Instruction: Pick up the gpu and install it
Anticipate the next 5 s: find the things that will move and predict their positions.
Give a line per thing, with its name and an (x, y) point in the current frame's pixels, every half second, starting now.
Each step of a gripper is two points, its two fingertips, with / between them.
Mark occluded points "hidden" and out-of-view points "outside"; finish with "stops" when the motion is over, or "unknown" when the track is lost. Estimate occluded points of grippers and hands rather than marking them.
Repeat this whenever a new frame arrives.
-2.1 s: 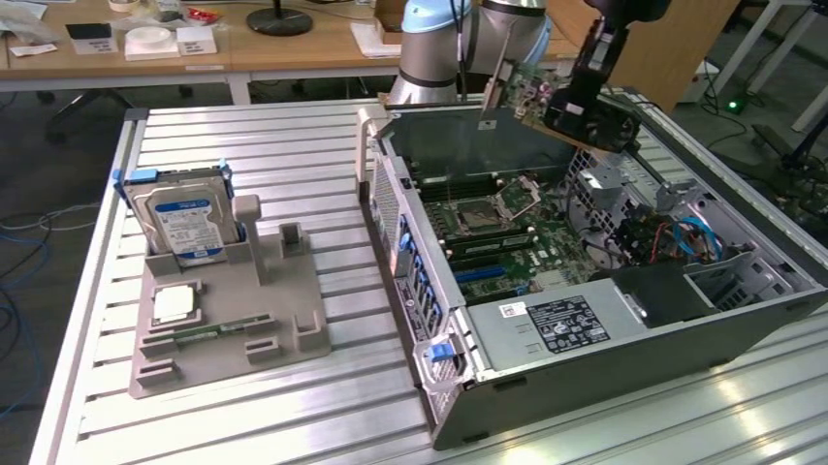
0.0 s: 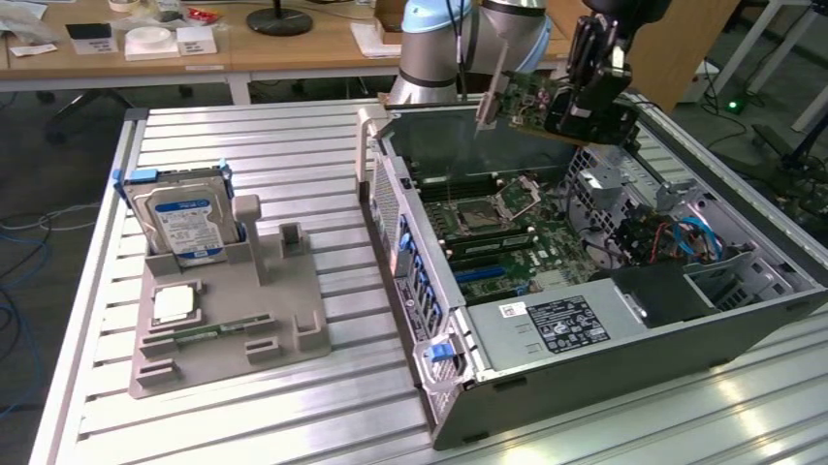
graphics card: (564, 110) (563, 111) (562, 112) (560, 112) (559, 117) (558, 122) (557, 126) (555, 131) (555, 137) (554, 143) (553, 148)
gripper: (565, 120)/(567, 129) (564, 120)/(568, 130) (564, 121)/(568, 130) (564, 123)/(569, 132) (565, 125)/(571, 135) (562, 130)/(569, 140) (560, 135)/(567, 145) (559, 138)/(566, 148) (556, 146)/(563, 156) (554, 152)/(561, 162) (553, 153)/(560, 164)

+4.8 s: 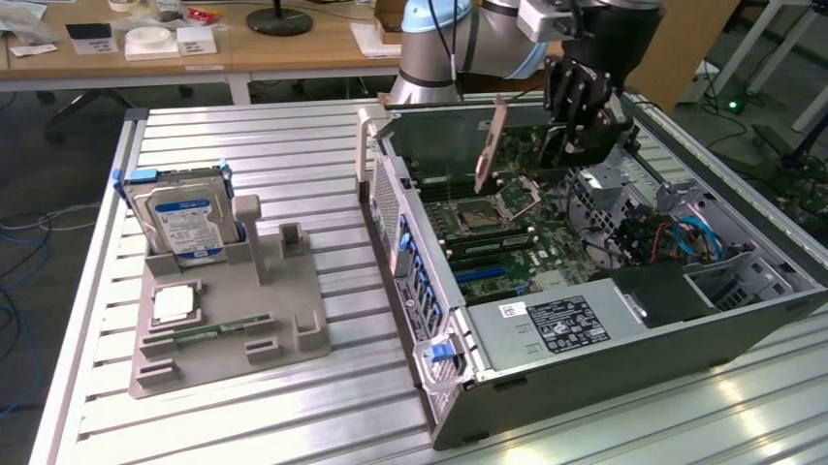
graphics card: (554, 147) (553, 150) (552, 153) (552, 156) (551, 160) (550, 167) (549, 174) (547, 181) (541, 187) (534, 193) (527, 199)
gripper: (553, 153)/(561, 163) (553, 154)/(561, 164) (556, 158)/(564, 169) (554, 162)/(561, 172) (551, 165)/(558, 176) (550, 168)/(557, 178) (549, 173)/(556, 183) (550, 185)/(557, 196) (545, 195)/(552, 205) (535, 201)/(542, 212) (530, 206)/(537, 217)

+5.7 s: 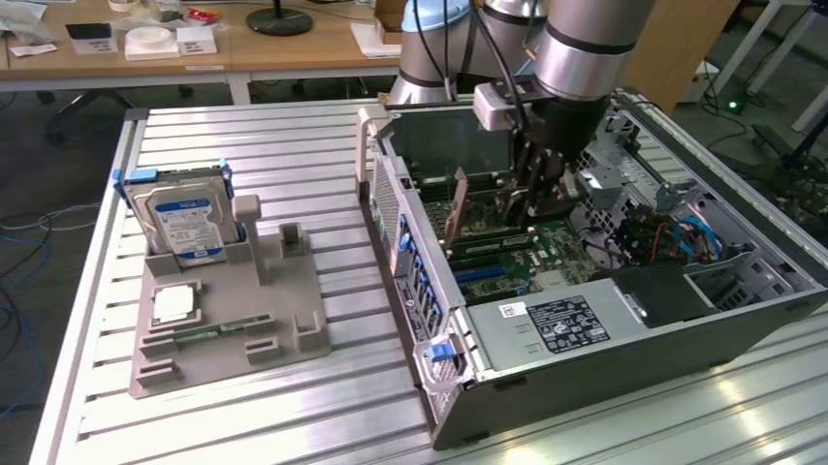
graphics card: (516, 208) (513, 212) (510, 217) (508, 220) (506, 222) (504, 225) (502, 229) (500, 233) (498, 237) (495, 242) (493, 246)
gripper: (519, 212)/(525, 223) (516, 217)/(522, 229) (512, 223)/(518, 234) (512, 225)/(518, 236) (509, 227)/(515, 238) (507, 233)/(513, 244) (503, 237)/(508, 249) (500, 242)/(505, 253) (500, 243)/(505, 254) (495, 245)/(500, 255) (493, 249)/(498, 260)

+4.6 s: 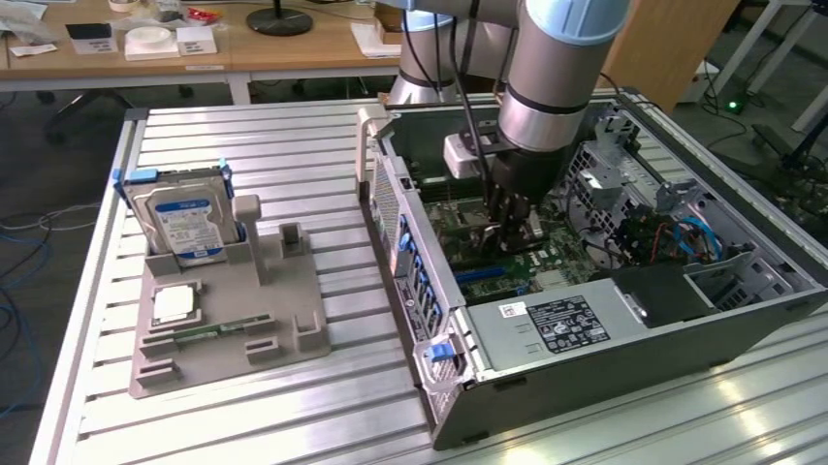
graphics card: (494, 243) (492, 247) (490, 250) (488, 253) (486, 254) (486, 256) stops
gripper: (494, 245)/(500, 256) (492, 250)/(497, 260) (490, 253)/(495, 264) (488, 255)/(493, 266) (486, 257)/(491, 268) (485, 259)/(490, 270) stops

